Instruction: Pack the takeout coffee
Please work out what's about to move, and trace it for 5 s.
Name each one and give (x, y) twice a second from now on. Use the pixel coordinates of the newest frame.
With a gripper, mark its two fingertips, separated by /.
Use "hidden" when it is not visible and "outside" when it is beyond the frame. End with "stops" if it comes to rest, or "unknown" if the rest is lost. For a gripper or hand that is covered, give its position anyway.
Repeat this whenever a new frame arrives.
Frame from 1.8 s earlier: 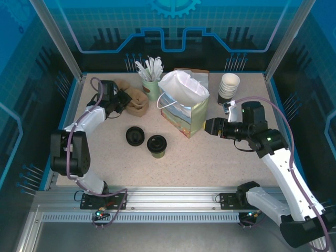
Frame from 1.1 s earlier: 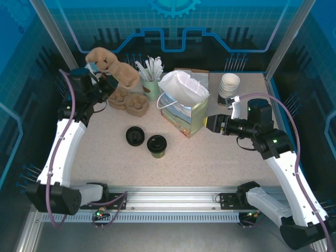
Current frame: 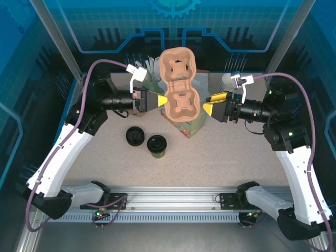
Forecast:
brown pulp cup carrier: (180, 85) (186, 88) (188, 89) (188, 90) (193, 100) (193, 115) (192, 118) (191, 122) (187, 122) (181, 119) (170, 115)
robot's left gripper: (167, 99)/(167, 99) (173, 101)/(173, 101) (174, 103)/(174, 103) (174, 101)/(175, 104) (175, 97)/(181, 108) (186, 107)/(191, 121) (189, 115)/(192, 128) (190, 118)/(192, 127) (190, 119)/(192, 126) (189, 118)/(191, 125) (167, 110)/(170, 117)
robot's right gripper: (205, 105)/(207, 100) (205, 106)/(206, 103) (204, 106)/(205, 104) (204, 106)/(204, 106) (209, 113)/(209, 113) (206, 127)/(206, 127) (203, 130)/(203, 130) (203, 131)/(203, 131) (201, 130)/(203, 130) (210, 115)/(218, 114) (199, 88)/(207, 85)

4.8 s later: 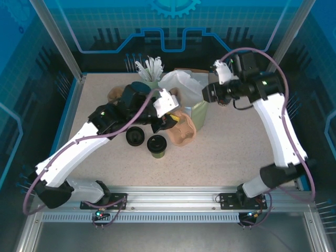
brown pulp cup carrier: (177, 118) (163, 112) (163, 112) (164, 112) (166, 112) (171, 114) (182, 119) (189, 124) (192, 126) stops
green printed paper bag: (184, 103) (184, 103) (184, 103) (189, 102) (195, 106) (205, 124) (204, 127) (203, 128) (201, 129) (200, 130) (199, 132)
robot's left gripper: (176, 112)/(179, 119) (160, 108)/(164, 114) (159, 108)/(163, 113) (160, 108)/(164, 114) (162, 106)/(166, 112) (169, 108)/(173, 113) (183, 114)/(186, 120) (191, 119)/(193, 124) (193, 121)/(196, 126) (192, 120)/(194, 124) (190, 122)/(192, 127)
robot's right gripper: (204, 95)/(212, 93) (195, 82)/(203, 78) (192, 85)/(200, 82) (196, 86)/(196, 86) (210, 94)/(210, 94) (219, 117)/(219, 117) (218, 118)/(218, 118) (215, 118)/(215, 118) (213, 119)/(213, 119) (211, 122)/(211, 122) (211, 123)/(211, 123)

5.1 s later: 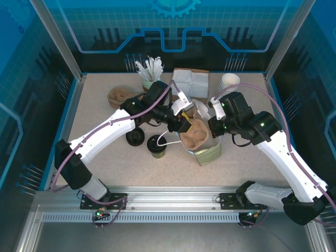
brown pulp cup carrier: (191, 128) (191, 128) (192, 130) (193, 132) (192, 133) (193, 135) (196, 137) (200, 139) (202, 141) (203, 143) (201, 146)
green printed paper bag: (199, 132) (198, 133) (199, 133) (196, 135) (194, 136) (194, 138) (198, 139) (201, 140) (204, 141) stops
robot's left gripper: (190, 123)/(193, 127) (191, 123)/(193, 127) (191, 125)/(193, 129) (191, 127)/(194, 132) (191, 127)/(193, 132) (191, 130)/(193, 136) (193, 133)/(195, 138) (198, 134)/(200, 139) (199, 136)/(201, 142) (200, 134)/(204, 144) (200, 130)/(205, 145)
robot's right gripper: (211, 123)/(211, 123) (209, 125)/(209, 125) (210, 125)/(210, 125) (209, 126)/(209, 126) (206, 126)/(206, 126) (205, 128)/(205, 128) (211, 128)/(211, 128) (214, 129)/(214, 129) (218, 131)/(218, 131) stops

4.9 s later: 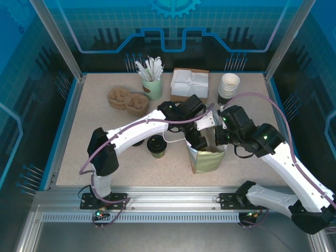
brown pulp cup carrier: (201, 146) (201, 147) (201, 147) (201, 147) (201, 147) (202, 145) (211, 136) (217, 130) (211, 133) (206, 137) (205, 142)
green printed paper bag: (206, 141) (205, 140) (205, 139) (206, 138) (206, 138) (207, 136) (212, 131) (215, 130) (209, 129) (206, 132) (205, 137)
robot's left gripper: (200, 131)/(204, 146) (201, 123)/(206, 140) (192, 107)/(200, 125) (181, 108)/(191, 124) (179, 108)/(190, 124) (179, 109)/(189, 126) (178, 110)/(188, 127) (178, 108)/(188, 125) (195, 115)/(204, 127) (205, 124)/(214, 128) (202, 134)/(209, 137)
robot's right gripper: (219, 131)/(219, 131) (218, 130)/(218, 130) (216, 128)/(225, 128) (222, 116)/(235, 115) (214, 114)/(226, 112) (213, 115)/(219, 114) (223, 108)/(223, 108) (228, 109)/(228, 109) (228, 112)/(228, 112) (227, 116)/(227, 116) (226, 122)/(226, 122)

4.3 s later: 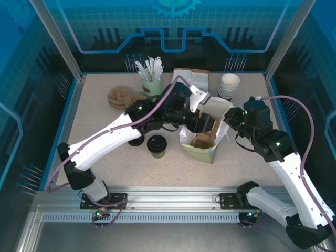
brown pulp cup carrier: (207, 135) (206, 140) (205, 144) (204, 146) (203, 146) (203, 148) (203, 149) hidden hidden hidden hidden
green printed paper bag: (206, 130) (206, 135) (205, 140) stops
robot's left gripper: (205, 118)/(214, 124) (203, 131)/(210, 135) (203, 136)/(210, 139) (202, 144)/(209, 147) (201, 148)/(208, 150) (200, 147)/(208, 150) (201, 150)/(209, 153) (202, 150)/(209, 154) (199, 149)/(206, 154) stops
robot's right gripper: (229, 113)/(229, 113) (226, 121)/(226, 121) (226, 123)/(226, 123) (224, 124)/(224, 124) (224, 126)/(224, 126) (224, 127)/(224, 127) (225, 130)/(225, 130) (226, 128)/(226, 128) (226, 125)/(226, 125) (226, 127)/(226, 127) (226, 128)/(226, 128)

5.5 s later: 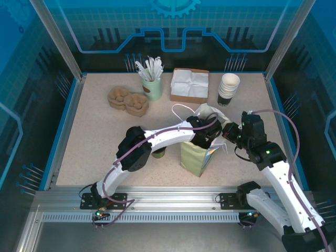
brown pulp cup carrier: hidden hidden hidden hidden (205, 141) (211, 135) (210, 133) (202, 136) stops
green printed paper bag: (204, 140) (202, 140) (201, 139) (202, 138) (204, 135) (209, 134) (208, 131) (204, 129) stops
robot's left gripper: (196, 151)/(204, 155) (191, 145)/(199, 150) (192, 148)/(200, 153) (194, 144)/(203, 148) (201, 127)/(211, 131) (175, 108)/(186, 111) (157, 103)/(168, 105) (155, 104)/(168, 106) (149, 112)/(163, 114) (142, 135)/(159, 141) (145, 142)/(162, 148)
robot's right gripper: (225, 128)/(225, 128) (224, 124)/(224, 124) (223, 126)/(223, 126) (222, 123)/(222, 123) (225, 119)/(225, 119) (227, 113)/(227, 113) (223, 115)/(223, 115) (217, 112)/(217, 112) (218, 104)/(224, 108) (231, 97)/(240, 101) (232, 102)/(242, 106)

